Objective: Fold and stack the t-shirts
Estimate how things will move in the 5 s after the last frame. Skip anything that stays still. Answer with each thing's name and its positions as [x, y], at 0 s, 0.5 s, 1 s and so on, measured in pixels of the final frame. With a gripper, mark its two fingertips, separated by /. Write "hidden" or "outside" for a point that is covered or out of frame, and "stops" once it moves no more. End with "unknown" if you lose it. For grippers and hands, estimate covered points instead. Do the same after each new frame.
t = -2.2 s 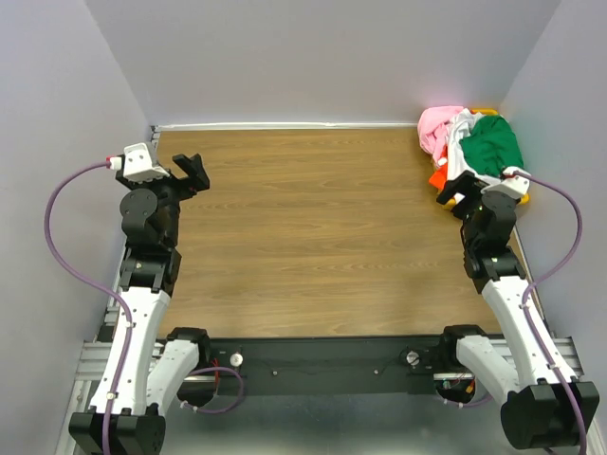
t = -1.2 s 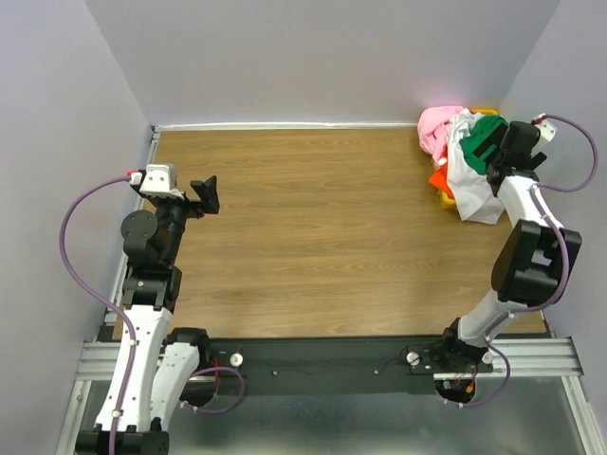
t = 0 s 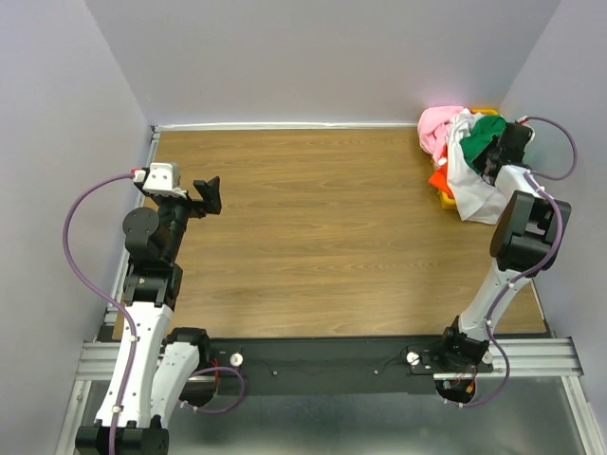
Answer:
green t-shirt: [493, 149] [502, 148] [494, 130] [440, 145] [364, 190] [289, 235] [289, 235] [289, 235] [300, 223] [305, 215] [305, 215]
robot's left gripper: [181, 173]/[217, 176] [180, 173]/[216, 176] [180, 173]/[216, 176] [179, 173]/[216, 176] [170, 174]/[206, 174] [206, 185]/[236, 184] [245, 221]/[272, 219] [251, 231]/[277, 230] [268, 218]/[293, 218] [269, 187]/[297, 188] [229, 229]/[255, 218]
robot's right gripper: [476, 162]/[476, 162] [514, 113]/[514, 113] [517, 60]/[517, 60] outside [391, 110]/[392, 111] [391, 176]/[408, 184] [372, 203]/[388, 210] [369, 213]/[384, 221] [375, 209]/[375, 209] [381, 197]/[381, 197] [380, 197]/[393, 202]

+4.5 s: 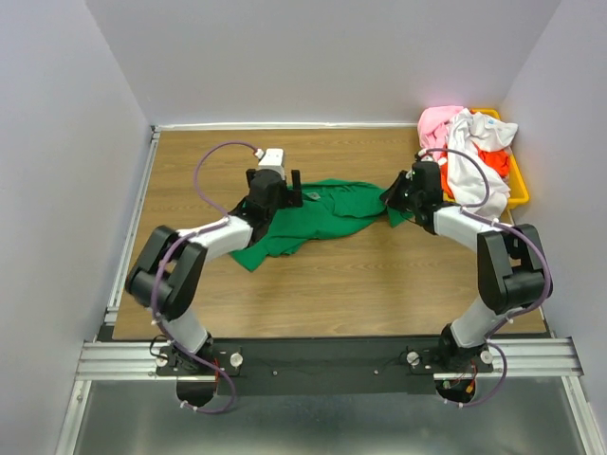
robot's left gripper: [269, 187]/[297, 188] [229, 229]/[255, 219] [208, 244]/[230, 227] [219, 246]/[240, 233] [235, 240]/[235, 240] [241, 183]/[241, 183] [224, 159]/[224, 159] [218, 168]/[218, 168] [220, 170]/[220, 170] stops
robot's right gripper: [381, 197]/[381, 197] [380, 197]/[393, 202] [381, 198]/[397, 204] [382, 198]/[397, 204] [383, 197]/[399, 203] [383, 205]/[399, 210] [388, 217]/[406, 224] [369, 229]/[385, 233] [284, 233]/[299, 231] [255, 248]/[271, 243] [247, 248]/[262, 242]

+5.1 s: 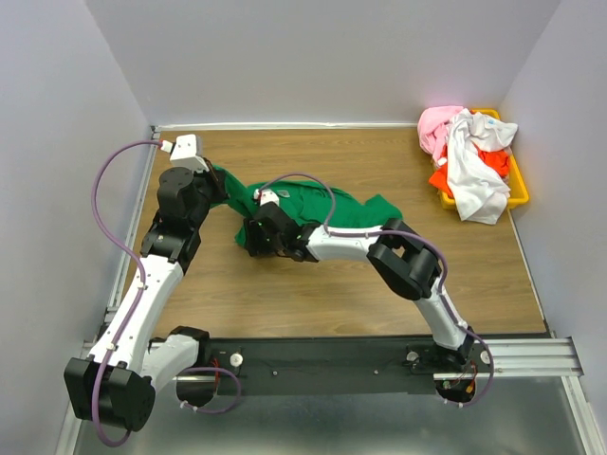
green t-shirt: [302, 209] [304, 209] [299, 214] [300, 220] [304, 222] [305, 222] [305, 223] [305, 223] [305, 223] [315, 207] [271, 177]
robot's left gripper: [223, 171]/[223, 171] [222, 170]/[222, 170] [202, 170]/[202, 170] [195, 171]/[195, 171] [212, 175]/[212, 175] [213, 175]/[213, 175] [213, 175]/[213, 175] [213, 175]/[213, 175] [213, 175]/[213, 175] [207, 158]/[207, 158] [110, 98]/[110, 98]
robot's right gripper: [246, 246]/[262, 241] [265, 243]/[265, 243] [324, 230]/[324, 230] [390, 219]/[401, 220] [365, 245]/[386, 245] [350, 247]/[365, 247] [347, 242]/[360, 241] [352, 239]/[364, 239] [359, 236]/[359, 236] [379, 160]/[379, 160] [452, 88]/[452, 88]

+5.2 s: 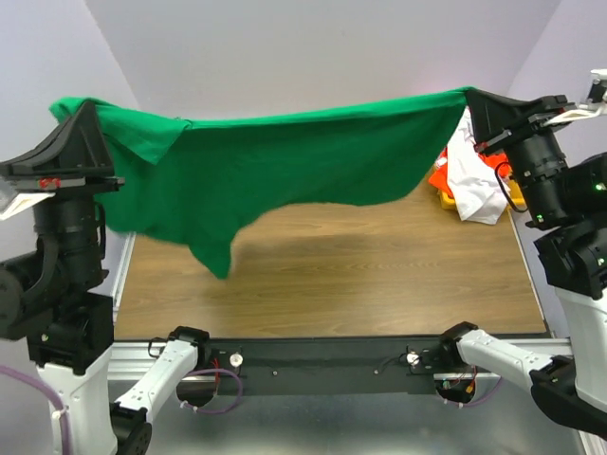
green t-shirt: [251, 163] [302, 219] [275, 141] [277, 193] [322, 238] [323, 227] [323, 227] [323, 226] [318, 222] [315, 217] [314, 215]
robot's left gripper: [89, 96]/[89, 96] [200, 94]/[200, 94] [162, 89]/[162, 89] [124, 109]/[124, 109] [259, 111]/[276, 116] [268, 133]/[296, 138] [261, 204]/[287, 204] [249, 211]/[275, 208] [246, 202]/[271, 199] [239, 192]/[264, 188] [243, 189]/[270, 186]
robot's right gripper: [468, 88]/[468, 88] [405, 115]/[405, 115] [446, 100]/[446, 100] [504, 90]/[504, 90] [422, 131]/[433, 133] [388, 150]/[416, 153] [376, 202]/[401, 206] [373, 213]/[397, 218] [368, 216]/[391, 222] [362, 209]/[385, 215] [358, 205]/[380, 210]

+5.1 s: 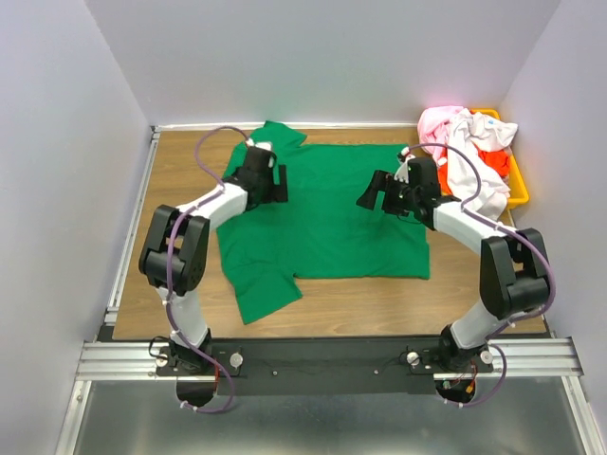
green t-shirt: [314, 215] [313, 214] [309, 207] [305, 196] stops
robot's left gripper: [255, 197]/[282, 196] [263, 215]/[290, 214] [259, 204]/[285, 202] [256, 191]/[281, 188] [253, 181]/[278, 179] [233, 229]/[261, 222] [219, 263]/[239, 248] [224, 275]/[241, 263] [229, 277]/[242, 269] stops
robot's right gripper: [358, 203]/[380, 207] [356, 218]/[379, 223] [353, 213]/[375, 219] [349, 201]/[370, 207] [346, 194]/[367, 201] [348, 179]/[370, 185] [356, 190]/[379, 195] [364, 194]/[387, 200] [369, 195]/[392, 202] [372, 195]/[395, 202] [376, 195]/[398, 203]

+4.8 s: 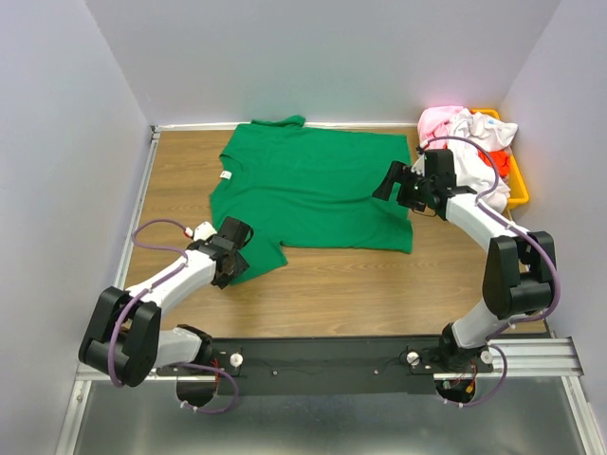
green t-shirt: [303, 192] [303, 192] [306, 192] [308, 192] [308, 192] [308, 192] [309, 193] [310, 194] [312, 194] [314, 185] [316, 176]
robot's left gripper: [228, 280]/[240, 270] [235, 274]/[235, 274] [232, 256]/[232, 256] [231, 243]/[231, 243] [232, 241]/[232, 241] [233, 240]/[233, 240] [233, 240]/[233, 240] [231, 243]/[231, 243] [247, 227]/[247, 227] [250, 196]/[250, 196] [242, 174]/[242, 174]
robot's right gripper: [375, 194]/[397, 202] [376, 195]/[399, 203] [380, 211]/[403, 219] [397, 238]/[417, 246] [401, 256]/[414, 261] [403, 256]/[412, 260] [406, 258]/[406, 258] [406, 260]/[406, 260] [400, 241]/[400, 241] [404, 214]/[404, 214] [409, 198]/[409, 198]

